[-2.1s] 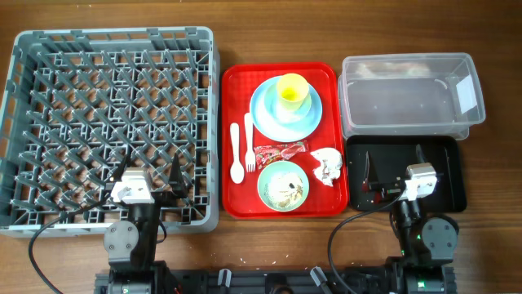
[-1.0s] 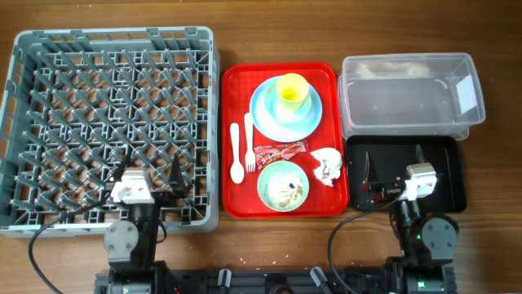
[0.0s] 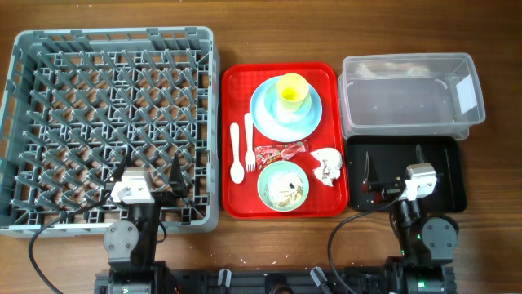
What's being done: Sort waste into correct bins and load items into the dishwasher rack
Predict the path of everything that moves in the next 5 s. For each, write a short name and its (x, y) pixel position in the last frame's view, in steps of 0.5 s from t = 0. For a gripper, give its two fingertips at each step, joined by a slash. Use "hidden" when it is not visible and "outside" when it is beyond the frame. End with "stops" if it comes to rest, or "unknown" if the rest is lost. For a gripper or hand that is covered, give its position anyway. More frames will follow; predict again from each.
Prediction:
robot's left gripper: (130, 156)/(174, 156) (130, 156)/(174, 156) (138, 150)/(183, 155) (172, 148)/(211, 172) (161, 97)/(201, 95) (213, 115)/(213, 115) (236, 129)/(248, 127) (234, 148)/(234, 148) (232, 155)/(238, 154) (238, 152)/(244, 152) (235, 154)/(240, 154)

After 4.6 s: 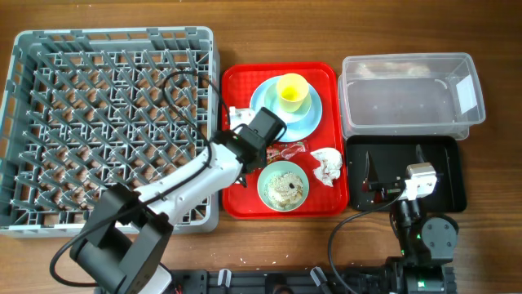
robot's left gripper: (239, 152)/(245, 152) (234, 157)/(240, 157) (240, 158)/(241, 158) (227, 117)/(227, 117) (193, 132)/(194, 132) (194, 140)/(194, 140) (182, 137)/(194, 137) (242, 117)/(256, 116) (248, 139)/(262, 139) (245, 148)/(258, 149) (250, 147)/(254, 147)

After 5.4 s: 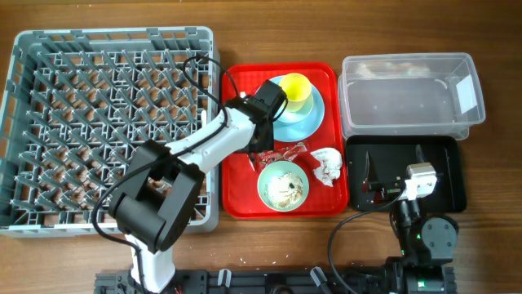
white plastic fork: (250, 142) hidden hidden hidden hidden (169, 143) (174, 155) (181, 164) stops
robot's left gripper: (252, 145)/(252, 145) (227, 128)/(227, 128) (170, 112)/(170, 112) (148, 120)/(148, 120) (160, 127)/(160, 127) (171, 145)/(171, 145) (168, 155)/(174, 155) (172, 147)/(181, 146) (270, 164)/(276, 165) (227, 132)/(246, 131) (132, 127)/(175, 106)
robot's right gripper: (369, 153)/(415, 147) (369, 153)/(415, 147) (369, 153)/(415, 147) (369, 153)/(415, 147) (369, 153)/(415, 147) (369, 153)/(415, 147) (369, 153)/(415, 147) (369, 153)/(415, 147) (369, 153)/(415, 147) (369, 153)/(414, 147) (365, 142)/(407, 135)

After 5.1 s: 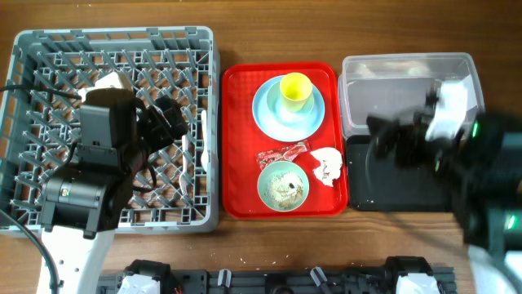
robot's right gripper: (369, 123)/(412, 119) (333, 119)/(346, 120) (251, 211)/(263, 205) (254, 202)/(264, 196) (255, 203)/(264, 197) (267, 208)/(272, 204) (266, 207)/(269, 204) (267, 213)/(274, 206) (271, 211)/(272, 210) (267, 210)/(270, 207) (267, 192)/(267, 192)

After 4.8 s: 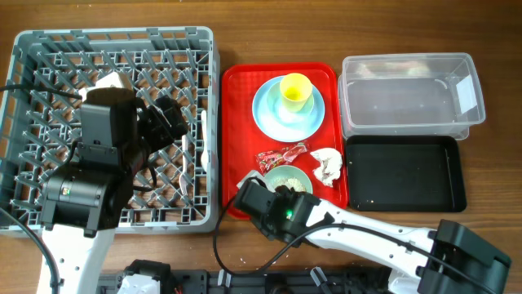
green bowl: (287, 189) hidden (375, 129) (387, 130) (394, 145) (388, 143) (388, 138) (386, 138) (393, 134) (354, 150) (300, 184)
rice and food scraps: (289, 193) hidden (377, 134) (393, 135) hidden (396, 171) (392, 168) stops
robot's right gripper: (268, 208)/(268, 208) (277, 144)/(277, 144) (352, 125)/(353, 125) (378, 121)/(379, 121) (399, 134)/(399, 134) (400, 133)/(400, 133) (404, 127)/(404, 127) (404, 128)/(404, 128) (403, 127)/(403, 127) (348, 136)/(348, 136) (270, 196)/(270, 196)

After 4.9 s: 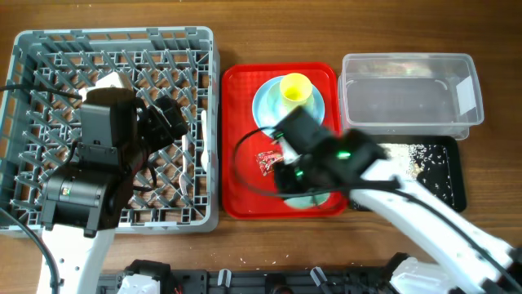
green bowl: (305, 182) (281, 194) (272, 198) stops
crumpled white napkin: hidden (327, 166) (327, 166) (327, 166) (327, 166) (325, 169) (321, 173) (319, 175) (312, 158) (371, 119) (392, 114)
robot's right gripper: (279, 186)/(279, 186) (251, 207)/(255, 205) (261, 177)/(284, 166) (310, 163)/(334, 159) (313, 159)/(336, 155) (312, 167)/(333, 163) (299, 157)/(320, 153) (312, 161)/(337, 156) (311, 156)/(312, 156) (393, 90)/(398, 92) (382, 80)/(415, 91)

